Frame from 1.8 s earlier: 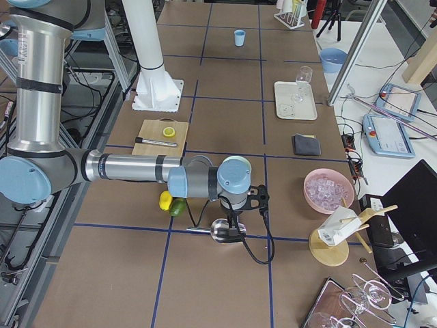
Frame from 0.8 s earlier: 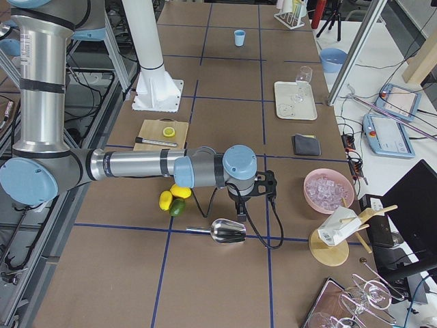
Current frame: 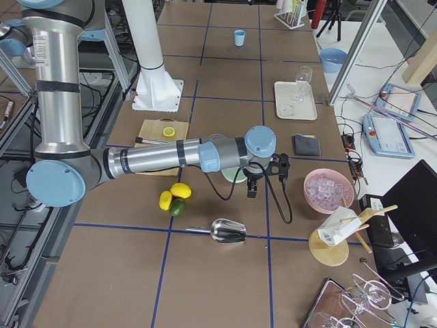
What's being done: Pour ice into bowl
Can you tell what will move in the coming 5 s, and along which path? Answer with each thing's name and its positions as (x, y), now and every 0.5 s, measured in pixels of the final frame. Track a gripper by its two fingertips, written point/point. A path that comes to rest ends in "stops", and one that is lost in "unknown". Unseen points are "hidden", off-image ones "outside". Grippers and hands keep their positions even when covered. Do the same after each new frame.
pale green bowl: (236, 171) (236, 171) (236, 171) (236, 171) (236, 171) (239, 155) (246, 119) (248, 91) (241, 78) stops
robot's left gripper: outside/(251, 5) (243, 11)/(241, 18) (239, 12)/(238, 19) (239, 12)/(237, 19) (239, 12)/(237, 18) (239, 11)/(237, 18) (235, 14)/(233, 21) (230, 26)/(229, 32) (232, 33)/(232, 39) (236, 33)/(236, 40) (237, 38)/(238, 46)
robot's right gripper: (252, 170)/(250, 192) (255, 166)/(252, 186) (247, 167)/(244, 186) (238, 172)/(235, 189) (235, 180)/(235, 185) (236, 168)/(236, 169) (243, 127)/(243, 128) (244, 97)/(243, 98) (237, 85)/(236, 86) (234, 82)/(233, 83) (233, 83)/(233, 84)

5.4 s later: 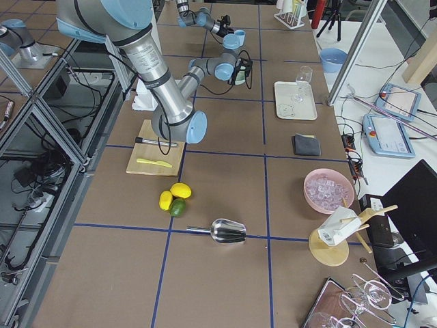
light blue cup: (240, 38) (242, 34) (245, 30) (247, 29) (249, 29) (251, 29) (250, 30) (246, 39) (243, 43) stops
robot's left gripper: (239, 37)/(239, 45) (241, 36)/(242, 42) (245, 32)/(246, 38) (249, 26)/(249, 32) (251, 28)/(251, 33) (253, 28)/(252, 34) (254, 28)/(253, 36) (250, 36)/(248, 45) (246, 42)/(244, 52) (248, 37)/(246, 49) (248, 36)/(246, 46)
robot's right gripper: (233, 84)/(233, 84) (232, 85)/(232, 85) (232, 85)/(232, 86) (234, 84)/(233, 84) (234, 80)/(234, 82) (240, 71)/(237, 81) (241, 79)/(237, 92) (242, 85)/(238, 98) stops

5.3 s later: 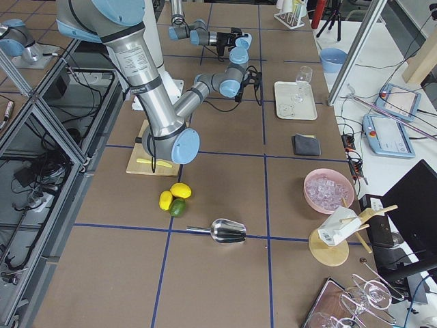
light blue cup: (244, 41) (243, 41) (243, 40) (243, 40) (243, 40) (242, 39) (240, 41) (238, 42) (237, 41) (239, 36) (240, 31)
robot's left gripper: (248, 36)/(246, 45) (248, 37)/(246, 45) (248, 37)/(245, 45) (248, 36)/(246, 43) (248, 36)/(246, 43) (248, 34)/(245, 42) (246, 40)/(242, 47) (244, 39)/(239, 48) (244, 39)/(238, 49) (247, 35)/(242, 45) (245, 29)/(241, 38)
robot's right gripper: (244, 87)/(239, 101) (244, 87)/(240, 101) (244, 87)/(240, 101) (244, 87)/(240, 101) (244, 87)/(240, 101) (243, 86)/(240, 101) (243, 86)/(239, 100) (243, 84)/(239, 99) (243, 84)/(239, 98) (239, 80)/(236, 95) (234, 77)/(230, 91)

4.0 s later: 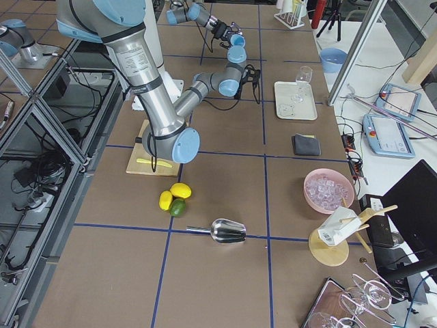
pale green bowl: hidden hidden (236, 74) (236, 74) (236, 74) (236, 74) (237, 74) (239, 72) (240, 68) (246, 68) (248, 73)
light blue cup: (237, 41) (239, 36) (240, 31) (241, 30) (241, 32) (242, 33) (242, 33) (243, 31) (244, 29) (241, 32) (240, 34)
robot's left gripper: (244, 38)/(238, 48) (247, 35)/(242, 44) (245, 29)/(241, 38) (245, 28)/(242, 36) (245, 30)/(243, 36) (244, 33)/(244, 38) (244, 33)/(244, 38) (244, 32)/(244, 37) (246, 28)/(246, 33) (243, 32)/(244, 37) (242, 34)/(242, 39)
robot's right gripper: (243, 84)/(239, 98) (239, 80)/(236, 95) (234, 77)/(230, 91) (231, 76)/(227, 89) (230, 73)/(226, 86) (234, 71)/(231, 84) (237, 74)/(233, 86) (234, 81)/(234, 83) (236, 77)/(236, 78) (241, 77)/(241, 77) (248, 78)/(247, 78)

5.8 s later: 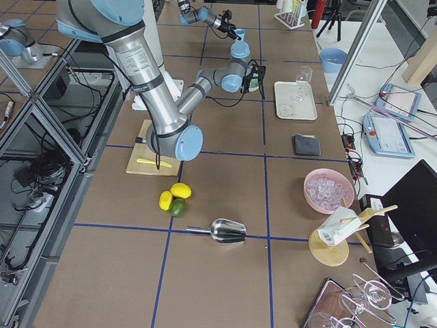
pale green bowl: (250, 82) (246, 90) (240, 104) (234, 133) (228, 159) (231, 164) (234, 169) (237, 174) stops
robot's left gripper: (241, 33)/(241, 40) (240, 28)/(241, 35) (241, 23)/(241, 30) (247, 15)/(245, 23) (253, 6)/(250, 16) (253, 5)/(249, 15) outside/(248, 9) outside/(247, 8) outside/(243, 7) stops
robot's right gripper: (248, 90)/(247, 91) (246, 96)/(245, 97) (237, 113)/(237, 114) (229, 146)/(229, 147) (227, 176)/(227, 177) (233, 184)/(233, 185) (236, 184)/(236, 191) (237, 177)/(236, 196) (238, 186)/(239, 205) (236, 197)/(239, 218) (229, 198)/(231, 222)

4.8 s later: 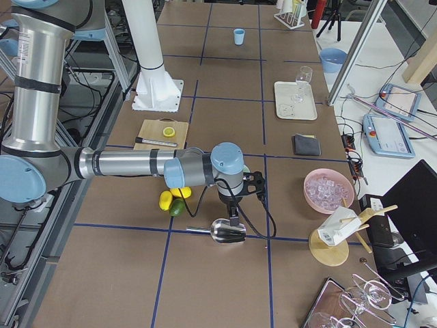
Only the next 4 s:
robot's left gripper: outside/(242, 5) outside stops
robot's right gripper: (231, 198)/(234, 222) (225, 201)/(225, 226) (223, 202)/(224, 227) stops

